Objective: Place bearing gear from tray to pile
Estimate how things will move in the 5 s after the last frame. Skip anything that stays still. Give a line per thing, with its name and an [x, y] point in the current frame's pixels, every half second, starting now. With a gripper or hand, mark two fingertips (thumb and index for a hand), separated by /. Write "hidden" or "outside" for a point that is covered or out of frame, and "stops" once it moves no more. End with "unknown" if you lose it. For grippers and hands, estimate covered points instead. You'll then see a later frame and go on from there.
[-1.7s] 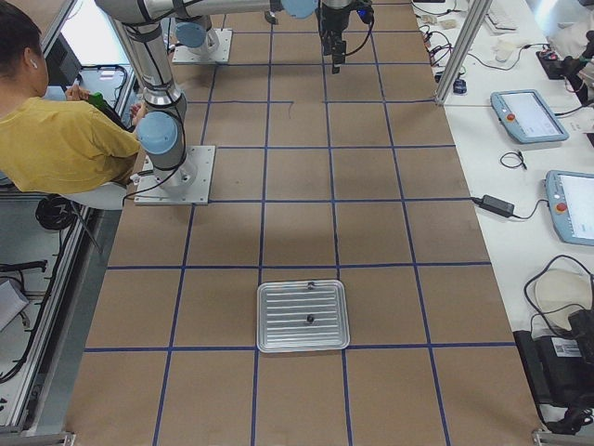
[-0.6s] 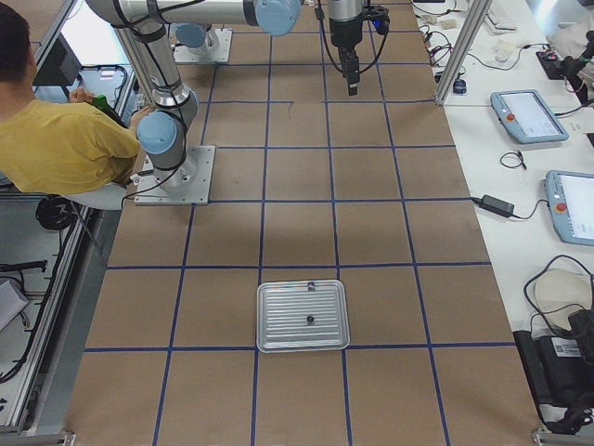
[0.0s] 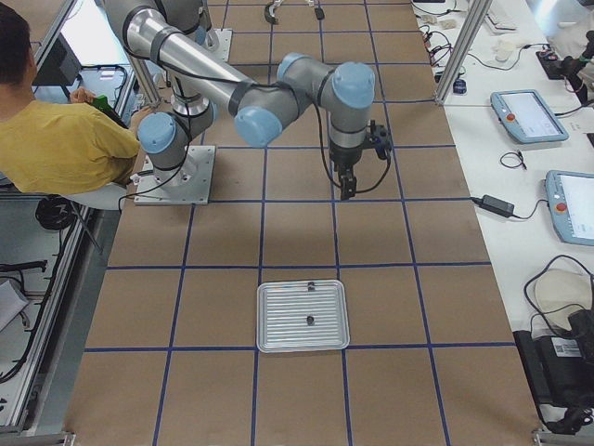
small black bearing gear: [310, 319] [310, 319] [310, 319] hidden hidden hidden [325, 311] [324, 255] [323, 171] [321, 102] [314, 99]
green-handled reacher tool: [99, 102] [101, 101] [102, 101] [98, 99] [93, 98] [91, 97] [94, 99] [92, 98] [86, 96] [82, 95] [82, 94]
hand on the left: [82, 94]/[81, 88] [83, 93]/[82, 88] [85, 93]/[84, 87] [83, 93]/[81, 86] [79, 92]/[77, 85] [78, 92]/[75, 84] [81, 91]/[79, 84] [79, 91]/[76, 82] [75, 90]/[70, 80] stops
hand on the right: [137, 114]/[147, 108] outside outside outside outside outside outside outside outside [85, 88]/[74, 85] [86, 89]/[75, 85]
robot's right gripper: [339, 169]/[345, 195] [327, 248]/[337, 276] [312, 290]/[323, 318] [305, 300]/[315, 328] [304, 305]/[312, 328] [308, 313]/[311, 322] [314, 307]/[316, 314] [335, 221]/[337, 228] [330, 141]/[331, 146] [313, 92]/[313, 97] [303, 91]/[303, 95]

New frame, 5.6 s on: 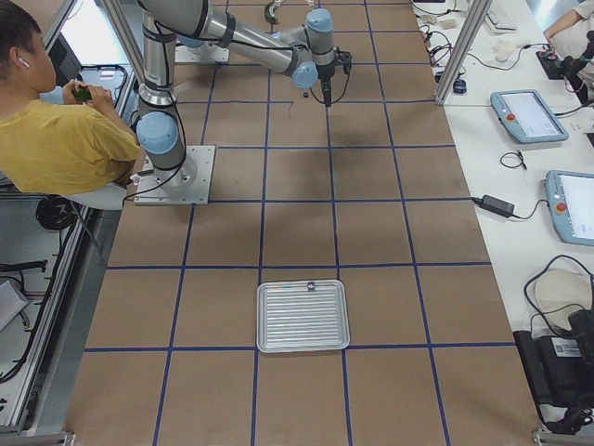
small black bearing gear: [305, 95] [305, 95] [305, 95] [305, 95] [305, 95] [305, 95] [305, 95] [307, 91] [322, 63] [329, 48] hidden
hand on the right: [87, 89]/[76, 85] [90, 93]/[82, 86] [92, 96]/[87, 87] [92, 96]/[88, 88] [92, 96]/[89, 89] [92, 97]/[89, 89] [92, 97]/[89, 89] [90, 94]/[85, 86] [72, 72]/[62, 63] [62, 62]/[50, 51] [59, 66]/[50, 51]
robot's left gripper: outside [319, 4]/[320, 16] [317, 42]/[315, 55] [316, 71]/[312, 84] [310, 81]/[306, 94] [308, 84]/[304, 96] [306, 89]/[304, 96] [305, 91]/[304, 94] [317, 69]/[316, 73] [333, 22]/[334, 26] outside/[324, 1]
robot's right gripper: [327, 92]/[329, 106] [345, 149]/[353, 168] [319, 219]/[337, 239] [289, 266]/[315, 280] [293, 280]/[322, 285] [294, 284]/[322, 286] [296, 284]/[320, 286] [300, 285]/[316, 286] [304, 285]/[311, 285] [314, 255]/[321, 256] [332, 186]/[339, 189]

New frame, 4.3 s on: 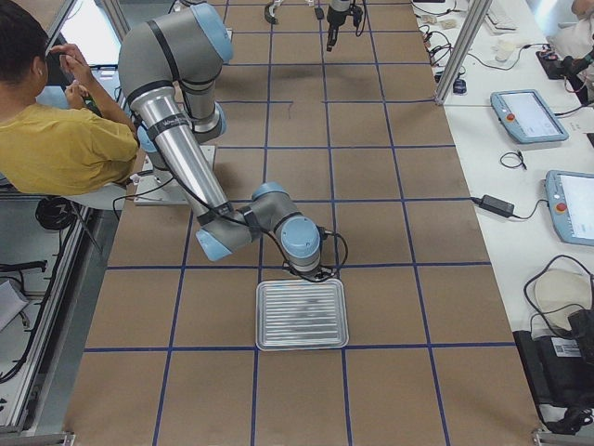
small black bearing gear: hidden hidden [338, 120] [330, 112] [315, 98] [309, 92] stops
hand on the right: [63, 60]/[50, 50] [60, 65]/[50, 51] [58, 69]/[50, 52] [57, 71]/[50, 55] [59, 71]/[51, 61] outside outside outside outside outside outside
robot's left gripper: [328, 45]/[328, 48] [330, 6]/[330, 9] outside outside [300, 1]/[300, 3] [299, 3]/[299, 6] outside/[301, 4] outside [326, 12]/[330, 23] [325, 46]/[328, 59] [319, 67]/[320, 80]
robot's right gripper: [306, 277]/[314, 278] [325, 219]/[332, 221] [338, 148]/[343, 152] [324, 98]/[327, 102] [310, 89]/[311, 93] [313, 82]/[314, 91] [335, 66]/[339, 83] [328, 47]/[332, 65] [328, 64]/[331, 83] [323, 66]/[326, 83] [323, 57]/[327, 75]

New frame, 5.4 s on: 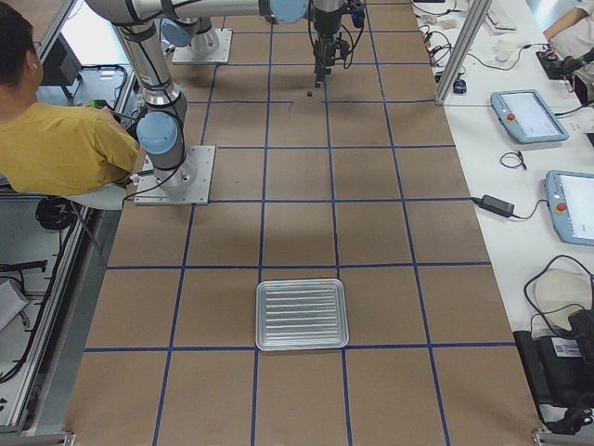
small black bearing gear: [309, 94] [309, 94] [309, 94] [309, 94] [314, 88] [321, 78] hidden hidden hidden hidden hidden
green-handled reacher tool: [93, 105] [95, 59] [67, 49] [35, 43] [21, 44] [28, 54] [31, 62] [36, 65] stops
hand on the right: outside [111, 110]/[117, 100] [74, 84]/[75, 78] [33, 55]/[29, 53] [16, 43]/[8, 41] [29, 51]/[20, 50] [33, 59]/[25, 58] [36, 62]/[28, 62] stops
robot's left gripper: [312, 76]/[312, 89] [309, 80]/[310, 93] [309, 83]/[309, 94] [308, 85]/[309, 94] [311, 88]/[311, 91] [326, 61]/[328, 64] [329, 16]/[330, 19] outside/[314, 1] [303, 3]/[304, 6] [301, 7]/[302, 9] [299, 6]/[300, 8]

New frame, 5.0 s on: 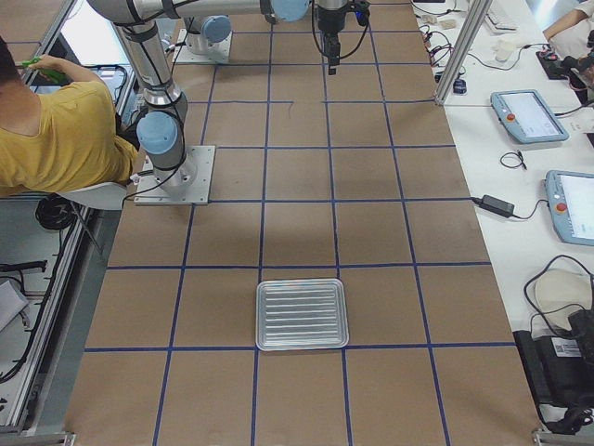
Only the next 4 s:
green-handled reacher tool: [37, 69] [34, 70] [31, 71] [28, 65] [26, 54] [26, 41] [27, 28] [29, 23] [30, 21]
hand on the right: [36, 65]/[27, 65] [34, 67]/[24, 66] [31, 69]/[22, 67] [29, 63]/[20, 61] [28, 50]/[19, 48] [28, 35]/[18, 35] [29, 20]/[18, 22] [31, 13]/[20, 16] [33, 11]/[24, 13]
robot's left gripper: [299, 6]/[300, 8] [299, 6]/[299, 9] [299, 1]/[301, 9] outside/[318, 5] outside outside outside outside outside

